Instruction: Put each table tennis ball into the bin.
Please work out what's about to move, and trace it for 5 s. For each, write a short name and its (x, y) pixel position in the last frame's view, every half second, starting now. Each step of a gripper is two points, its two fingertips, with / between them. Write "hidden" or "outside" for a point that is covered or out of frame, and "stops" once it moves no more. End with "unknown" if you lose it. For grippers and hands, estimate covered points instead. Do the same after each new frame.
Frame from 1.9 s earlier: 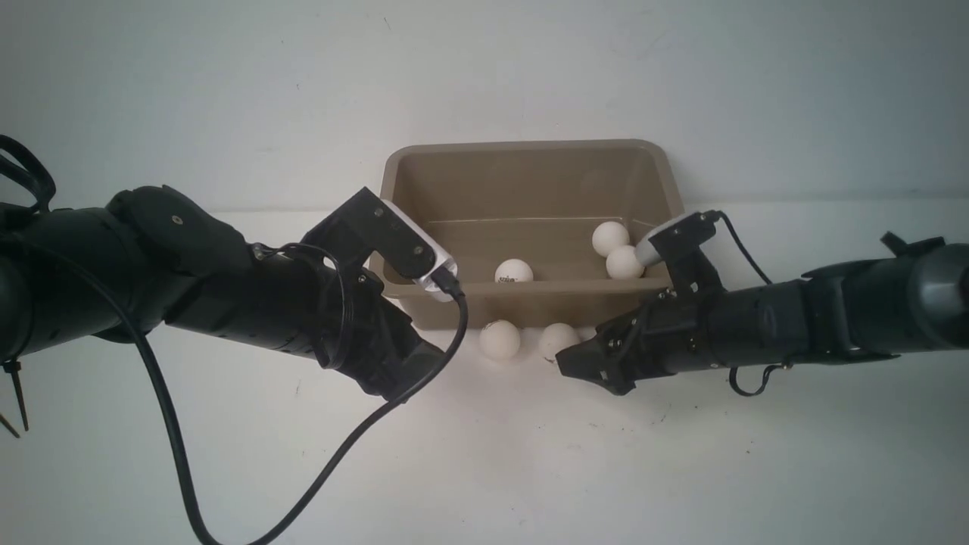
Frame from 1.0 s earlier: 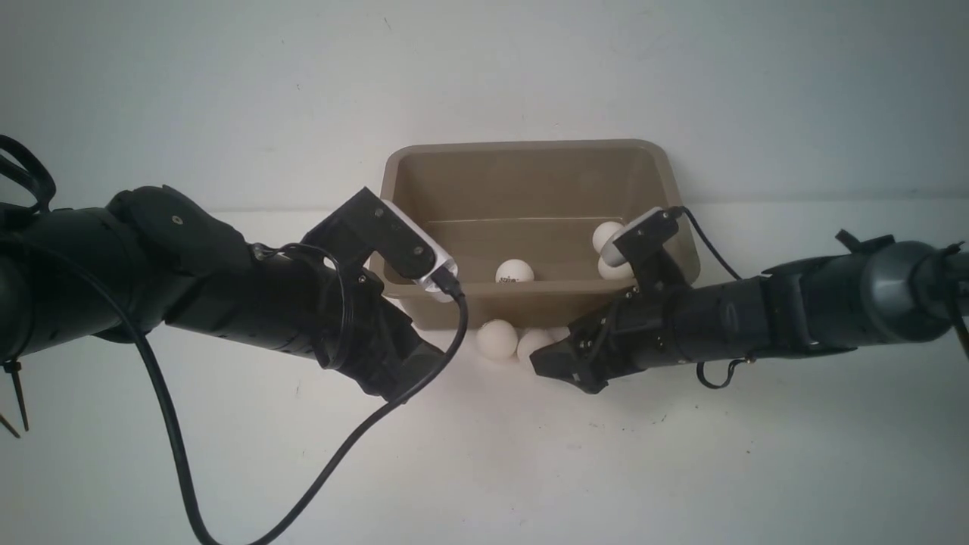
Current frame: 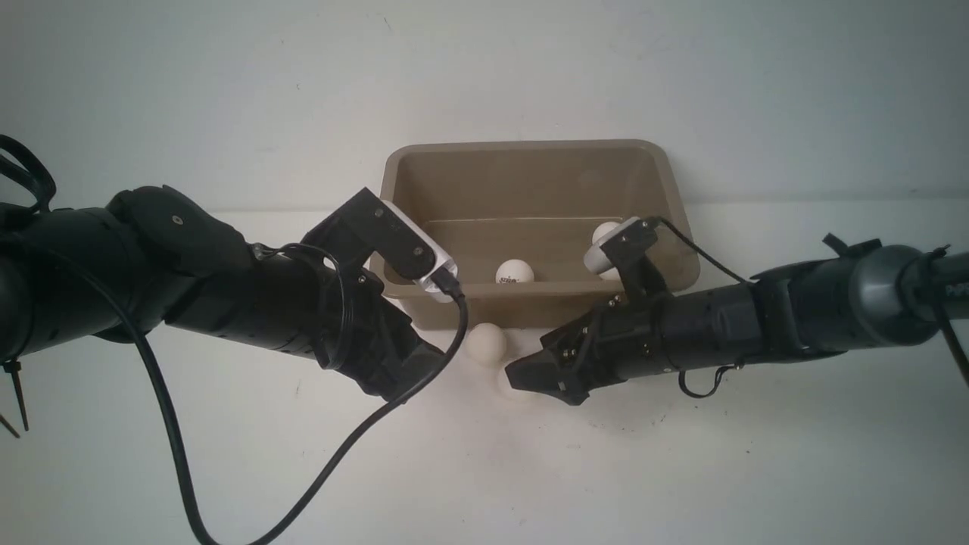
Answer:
white table tennis ball: (515, 277) (518, 277) (522, 276) (525, 276) (522, 276) (521, 276) (514, 276) (486, 280) (476, 276) (490, 266) (511, 253)
white table tennis ball: (516, 378) (519, 390) (522, 401) (525, 412) (530, 349) (582, 205) (573, 217) (519, 244) (490, 225) stops
robot's left gripper: (413, 331)/(440, 362) (413, 331)/(440, 362) (413, 331)/(440, 361) (412, 330)/(440, 361) (412, 330)/(440, 360) (417, 327)/(446, 355) (436, 360)/(459, 393) (443, 409)/(452, 454) (440, 355)/(474, 398) (446, 356)/(475, 403) (460, 346)/(487, 394)
robot's right gripper: (511, 373)/(539, 348) (508, 406)/(534, 379) (512, 421)/(536, 392) (521, 426)/(536, 407) (522, 399)/(530, 370) (576, 210)/(593, 180) (577, 206)/(609, 166) (656, 53)/outside (778, 23)/outside (826, 21)/outside (827, 21)/outside

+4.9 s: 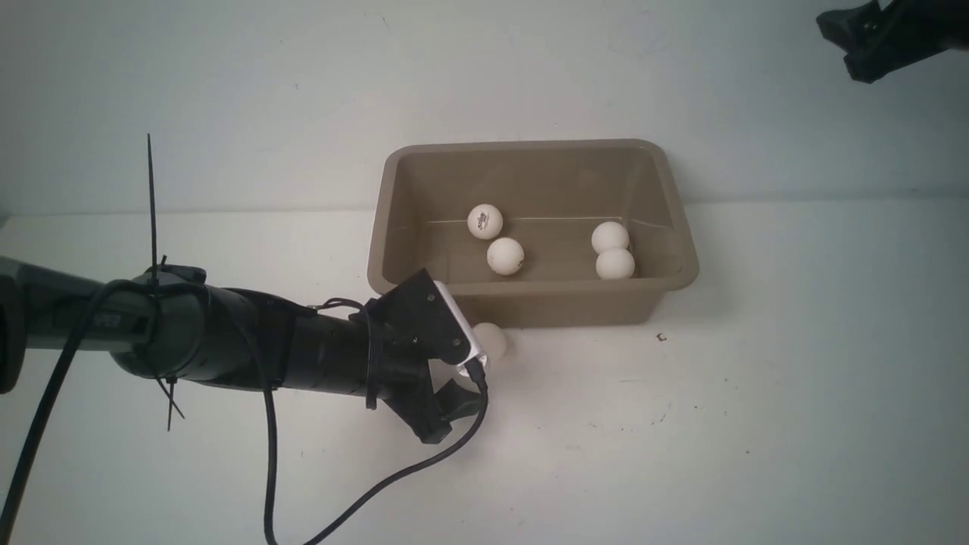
brown plastic bin: (533, 233) (543, 233) (552, 233) (556, 235) (563, 238) (572, 243) (560, 244) stops
white table tennis ball: (506, 256) (530, 242) (560, 234) (580, 236) (590, 236) (584, 232) stops
white table tennis ball: (484, 221) (504, 221) (520, 225) (521, 227) (522, 231) (520, 237) (513, 227) (516, 230) stops
white table tennis ball: (610, 239) (623, 236) (626, 235) (628, 236) (631, 235) (635, 232) (625, 224) stops
white table tennis ball: (615, 265) (626, 262) (632, 262) (635, 262) (640, 260) (648, 255) (636, 251) stops
white table tennis ball: (486, 342) (489, 344) (526, 366) (542, 378) (562, 390) (590, 399) (554, 391) (554, 380) (554, 369) (521, 257) (491, 233)
robot's left gripper: (456, 355)/(483, 403) (474, 343)/(500, 389) (510, 355)/(534, 404) (535, 369)/(556, 423) (551, 386)/(562, 416) (580, 394)/(588, 426) (543, 385)/(554, 415) (543, 399)/(555, 427) (529, 405)/(542, 435) (509, 252)/(523, 286) (480, 225)/(492, 254)

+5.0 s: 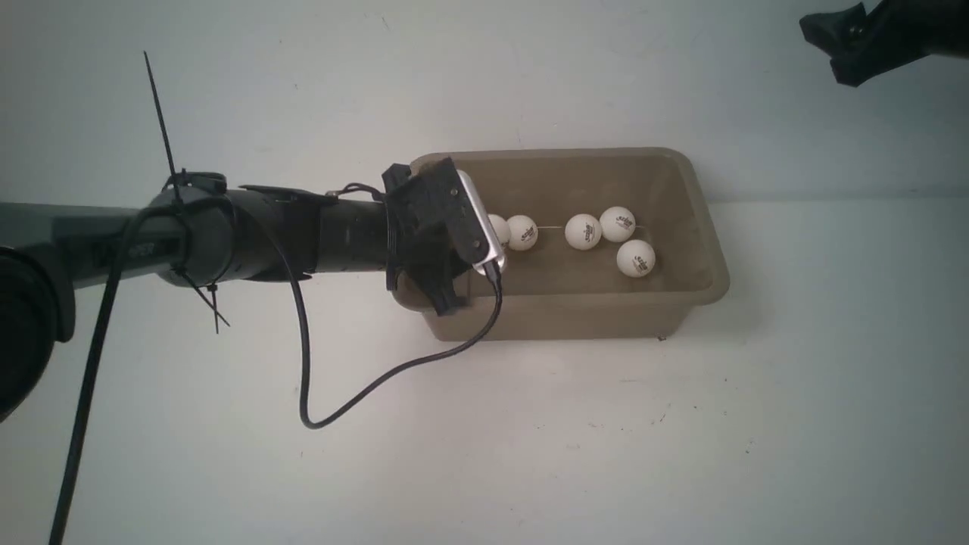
white table tennis ball: (491, 233) (488, 263) (491, 263) (495, 262) (499, 268) (503, 277) stops
robot's left gripper: (480, 225)/(492, 254) (427, 55)/(476, 101) outside outside outside outside outside outside outside outside/(517, 4) outside/(609, 18)
robot's right gripper: (810, 24)/outside outside outside outside outside outside outside (967, 264)/outside (946, 334)/outside (944, 329)/outside (938, 329)/outside

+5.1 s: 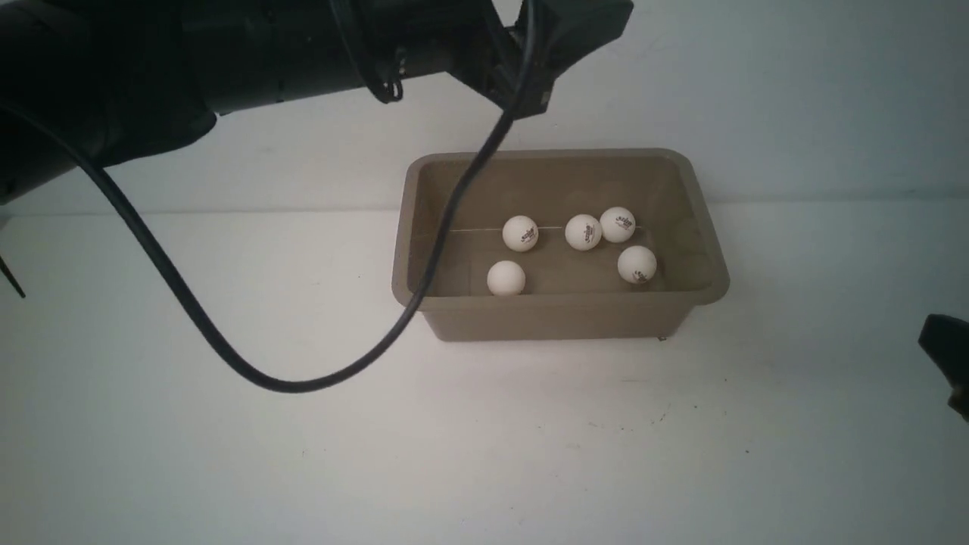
robot's left gripper: outside/(614, 13) (235, 214)/(309, 239) outside/(44, 225) (28, 483)/(113, 492) outside/(54, 540) outside stops
robot's right gripper: (937, 329)/outside (937, 329)/outside (931, 330)/outside (931, 329)/outside (930, 329)/outside (930, 329)/outside (930, 329)/outside (930, 329)/outside (929, 333)/outside (942, 356)/outside outside

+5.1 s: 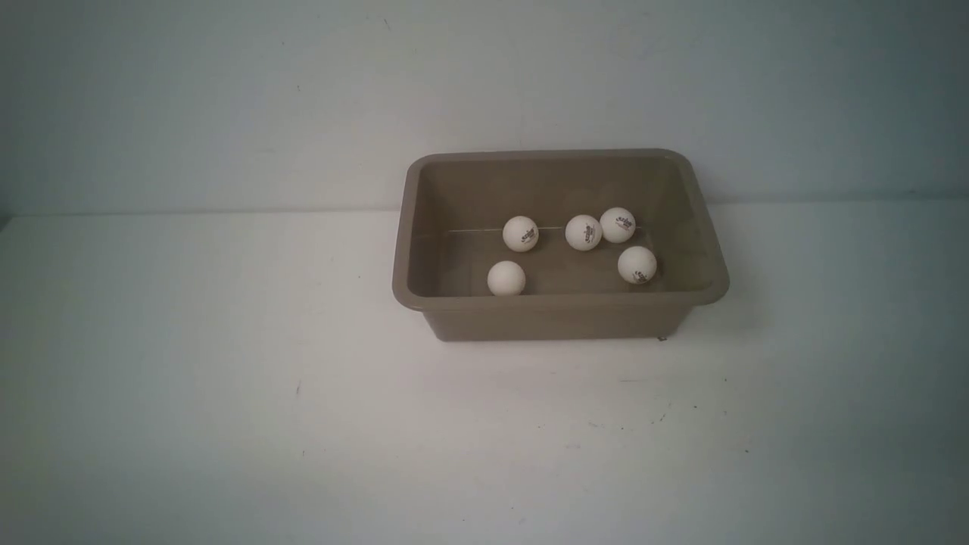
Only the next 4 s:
robot's right gripper: outside outside outside (959, 543)/outside stops

